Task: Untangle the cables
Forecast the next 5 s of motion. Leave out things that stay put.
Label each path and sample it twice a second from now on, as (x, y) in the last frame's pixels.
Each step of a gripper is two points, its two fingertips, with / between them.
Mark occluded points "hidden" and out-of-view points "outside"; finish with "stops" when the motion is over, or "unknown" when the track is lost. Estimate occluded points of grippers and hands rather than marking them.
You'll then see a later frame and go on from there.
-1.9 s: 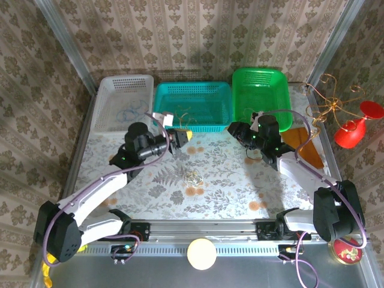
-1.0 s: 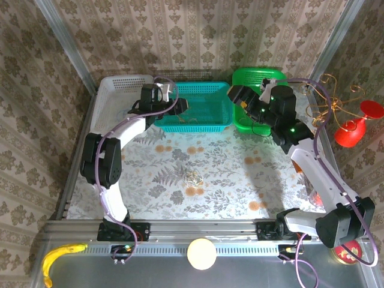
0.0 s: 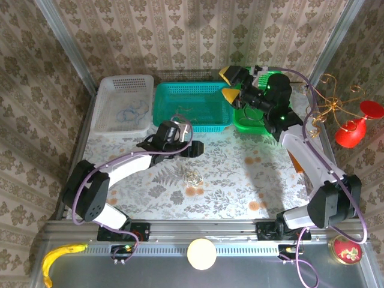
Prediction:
yellow cable: (193, 178) (193, 178) (193, 178) (193, 178) (193, 178) (193, 178) (194, 178) (198, 177) (205, 164) stops
tangled white cable: (193, 178) (193, 178) (193, 178) (193, 178) (193, 178) (194, 178) (195, 178) (197, 178) (206, 165) (205, 169) (203, 167)
robot's left gripper: (189, 146)/(203, 147) (187, 149)/(201, 151) (183, 162)/(197, 166) (186, 166)/(196, 170) (188, 167)/(197, 171) (190, 170)/(197, 173) (196, 171)/(197, 172) (200, 166)/(200, 166) (203, 151)/(204, 151) (201, 146)/(201, 146) (203, 149)/(203, 149)
robot's right gripper: (221, 72)/(223, 89) (228, 93)/(234, 104) (228, 132)/(239, 139) (226, 153)/(235, 157) (218, 169)/(225, 170) (212, 172)/(219, 173) (205, 177)/(214, 177) (202, 173)/(207, 173) (208, 173)/(209, 173) (211, 169)/(217, 169) (213, 166)/(221, 165)

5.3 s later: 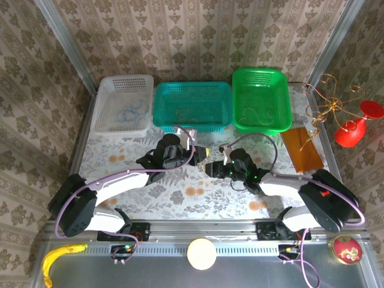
yellow cable: (205, 163) (213, 158) (210, 156) (203, 152) (202, 150) (202, 149) (200, 123) (196, 102) (201, 106) (208, 113) (208, 113)
robot's left gripper: (208, 150)/(208, 150) (211, 142)/(211, 142) (205, 138)/(205, 138) (190, 136)/(190, 136) (191, 134)/(192, 134) (194, 132)/(194, 132) (188, 136)/(190, 136) (172, 144)/(179, 143) (167, 149)/(180, 149) (164, 151)/(179, 150) (172, 159)/(189, 160)
robot's right gripper: (206, 166)/(213, 164) (207, 164)/(212, 163) (211, 164)/(219, 163) (225, 157)/(234, 157) (214, 151)/(222, 151) (207, 145)/(213, 147) (210, 124)/(210, 124) (207, 91)/(207, 91) (200, 99)/(209, 101) (210, 135)/(219, 135) (217, 167)/(224, 167)

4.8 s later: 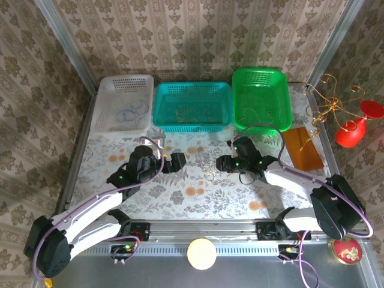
tangled white cable: (209, 170) (208, 170) (206, 171) (207, 171) (208, 171) (209, 170) (207, 167) (205, 164) (207, 162) (207, 160) (204, 157)
robot's left gripper: (168, 155)/(184, 155) (174, 164)/(192, 165) (181, 162)/(193, 163) (194, 162)/(204, 163) (203, 169)/(213, 174) (205, 169)/(213, 175) (206, 171)/(206, 171) (201, 163)/(201, 163) (204, 162)/(204, 162) (197, 165)/(201, 167) (188, 164)/(198, 168)
robot's right gripper: (218, 163)/(225, 163) (213, 167)/(217, 167) (209, 170)/(210, 170) (211, 170)/(212, 170) (222, 164)/(231, 165) (223, 166)/(233, 167) (222, 167)/(231, 168) (217, 166)/(225, 167) (208, 157)/(214, 159) (209, 150)/(209, 150) (211, 147)/(211, 147)

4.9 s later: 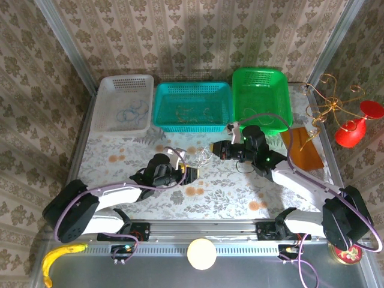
tangled white cable: (204, 157) (206, 158) (207, 158) (207, 155) (206, 150) (219, 128) (214, 140) (212, 155) (211, 157) (209, 157) (208, 155)
robot's left gripper: (189, 166)/(198, 170) (184, 158)/(196, 163) (188, 162)/(200, 168) (202, 160)/(210, 163) (203, 164)/(203, 165) (199, 169)/(200, 169) (195, 169)/(199, 170) (184, 151)/(196, 156) (182, 157)/(195, 162) (186, 156)/(200, 161) (191, 151)/(204, 157)
robot's right gripper: (210, 147)/(211, 147) (211, 148)/(211, 148) (210, 149)/(210, 149) (207, 151)/(208, 151) (214, 128)/(214, 128) (224, 110)/(224, 110) (223, 121)/(223, 121) (220, 141)/(220, 141) (217, 141)/(218, 141) (215, 140)/(215, 140) (210, 144)/(210, 144)

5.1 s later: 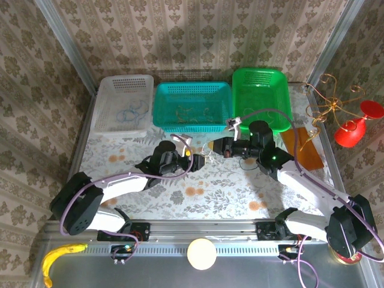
tangled white cable: (208, 153) (210, 153) (209, 151) (209, 155) (204, 157) (201, 157) (203, 153) (205, 148) (204, 143) (202, 135) (198, 120)
robot's left gripper: (192, 151)/(205, 156) (198, 146)/(207, 151) (204, 147)/(204, 147) (200, 149)/(200, 149) (200, 147)/(200, 147) (197, 145)/(197, 145) (197, 143)/(197, 143) (199, 142)/(199, 142) (192, 129)/(192, 129) (187, 114)/(187, 114) (182, 93)/(182, 93)
robot's right gripper: (209, 145)/(209, 145) (208, 144)/(208, 144) (213, 140)/(213, 140) (224, 142)/(224, 142) (221, 154)/(228, 157) (215, 167)/(223, 165) (201, 159)/(210, 155) (201, 151)/(205, 150) (210, 162)/(212, 162) (211, 167)/(216, 167) (212, 167)/(216, 167)

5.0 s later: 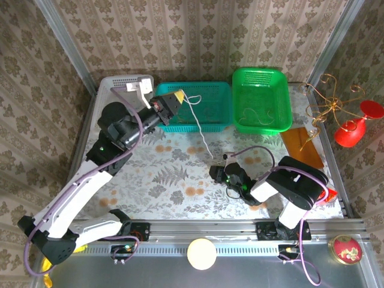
tangled white cable: (198, 120) (194, 107) (186, 102) (174, 112) (192, 129) (197, 135) (200, 136) (202, 134) (206, 123) stops
robot's left gripper: (182, 93)/(182, 93) (177, 79)/(177, 79) (167, 59)/(167, 60) (173, 73)/(174, 73) (178, 101)/(178, 101) (189, 111)/(189, 111) (194, 111)/(194, 111) (197, 112)/(197, 112) (193, 123)/(202, 126) (177, 146)/(191, 151) (187, 159)/(201, 167)
robot's right gripper: (212, 167)/(216, 167) (213, 167)/(216, 167) (213, 166)/(216, 166) (212, 167)/(216, 168) (212, 143)/(218, 142) (209, 132)/(215, 132) (206, 125)/(211, 126) (207, 115)/(210, 116) (221, 98)/(221, 98) (221, 94)/(221, 94) (219, 95)/(219, 95)

